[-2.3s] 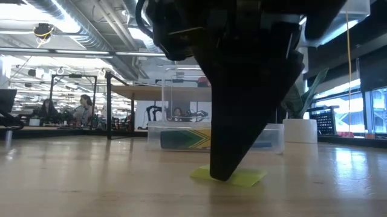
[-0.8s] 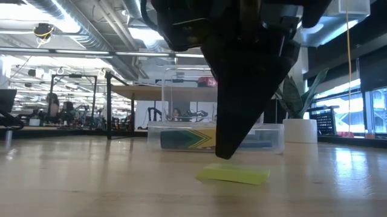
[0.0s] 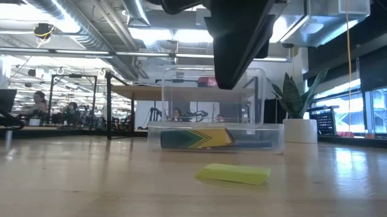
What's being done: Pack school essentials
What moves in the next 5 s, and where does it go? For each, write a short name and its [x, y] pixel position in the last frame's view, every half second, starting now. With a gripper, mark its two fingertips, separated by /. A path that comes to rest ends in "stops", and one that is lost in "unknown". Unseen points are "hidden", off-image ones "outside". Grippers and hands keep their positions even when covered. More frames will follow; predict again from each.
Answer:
yellow sticky note pad: [233, 174] [233, 174] [233, 174] [233, 174] [233, 174] [233, 174] [233, 173] [231, 173] [228, 171] [224, 168] [220, 152]
robot's right gripper: [227, 78]/[229, 83] [229, 73]/[236, 98] [230, 136]/[245, 148] [225, 156]/[239, 160] [223, 178]/[237, 174] [233, 189]/[235, 176] [235, 191]/[234, 174] [231, 187]/[230, 176] [227, 185]/[227, 177] [226, 182]/[227, 175] [218, 164]/[220, 160]

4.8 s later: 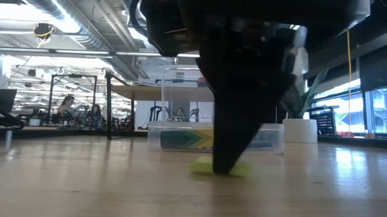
yellow sticky note pad: [221, 166] [217, 130] [211, 71] [218, 68] [229, 77] [238, 92] [245, 107] [250, 118] [252, 121] [254, 123] [258, 122]
green and yellow crayon box: [197, 139] [197, 139] [197, 139] [197, 139] [197, 139] [197, 139] [197, 139] [197, 139] [199, 139] [201, 139] [205, 139]
robot's right gripper: [220, 170]/[222, 164] [216, 130]/[218, 130] [210, 72]/[214, 75] [219, 69]/[221, 69] [219, 76]/[220, 76] [251, 78]/[249, 79] [256, 112]/[253, 111] [250, 119]/[246, 117] [251, 126]/[246, 124] [259, 128]/[254, 125] [259, 128]/[254, 125]

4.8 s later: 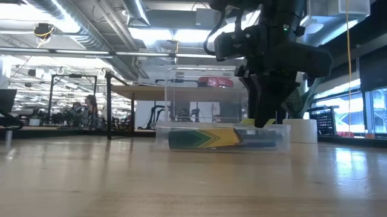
yellow sticky note pad: [257, 122] [258, 122] [260, 132] [262, 146] stops
robot's right gripper: [259, 128]/[254, 125] [260, 127]/[255, 125] [261, 128]/[255, 125] [264, 125]/[256, 122] [246, 33]/[241, 46] outside outside stops

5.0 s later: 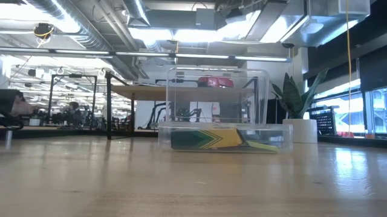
yellow sticky note pad: [262, 146] [262, 146] [262, 146] [262, 146] [262, 146] [262, 146] [262, 146] [262, 146] [253, 147] [245, 147] [243, 147]
green and yellow crayon box: [207, 139] [207, 139] [207, 139] [207, 139] [207, 139] [207, 139] [207, 139] [207, 139] [202, 138] [197, 137] [197, 136]
dark blue pen: [244, 145] [244, 145] [244, 145] [244, 145] [244, 145] [244, 145] [244, 145] [244, 145] [238, 145] [233, 144] [232, 143]
purple pen: hidden hidden hidden hidden hidden [34, 101] [127, 71] [184, 68] [205, 86] [214, 98] [214, 100]
robot's left gripper: outside outside outside outside outside [37, 90]/[30, 88] [152, 62]/[150, 61] [202, 65]/[203, 64] [221, 79]/[222, 78] [226, 92]/[226, 92] [223, 94]/[223, 96]

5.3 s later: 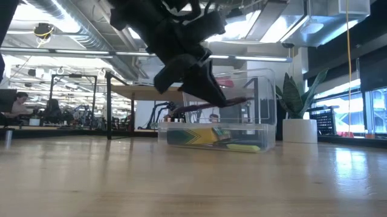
purple pen: [213, 105] [214, 110] [224, 132] [225, 132] [225, 132] [225, 132] [226, 132] stops
robot's left gripper: [224, 100]/[223, 101] [224, 105]/[224, 108] [225, 109]/[224, 113] [211, 110]/[210, 115] [202, 103]/[202, 108] [180, 114]/[178, 119] [179, 117]/[178, 122] [178, 114]/[175, 118] [177, 88]/[176, 90] [152, 2]/outside outside

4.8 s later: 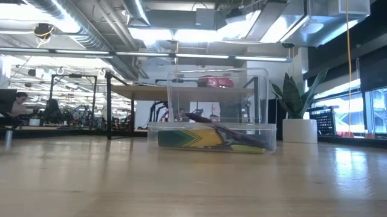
yellow sticky note pad: [248, 148] [248, 148] [248, 148] [248, 148] [248, 148] [248, 148] [250, 148] [254, 149] [254, 148] [255, 147] [259, 148]
green and yellow crayon box: [191, 138] [191, 138] [191, 138] [191, 138] [191, 138] [191, 138] [192, 138] [195, 138] [195, 137] [200, 137] [202, 138]
dark blue pen: [234, 145] [234, 145] [234, 145] [234, 145] [234, 145] [234, 145] [236, 145] [240, 145] [241, 142] [242, 142] [244, 143]
purple pen: [229, 131] [229, 131] [229, 131] [229, 131] [229, 131] [229, 131] [231, 131] [236, 130] [236, 114] [234, 112] [238, 115]
robot's right gripper: outside [202, 51]/[199, 56] [187, 96]/[193, 97] [183, 101]/[192, 105] [186, 105]/[194, 109] [187, 118]/[195, 120] [191, 120]/[194, 120] [194, 121]/[195, 121] [195, 105]/[196, 105] [194, 101]/[196, 102] [203, 116]/[204, 117]

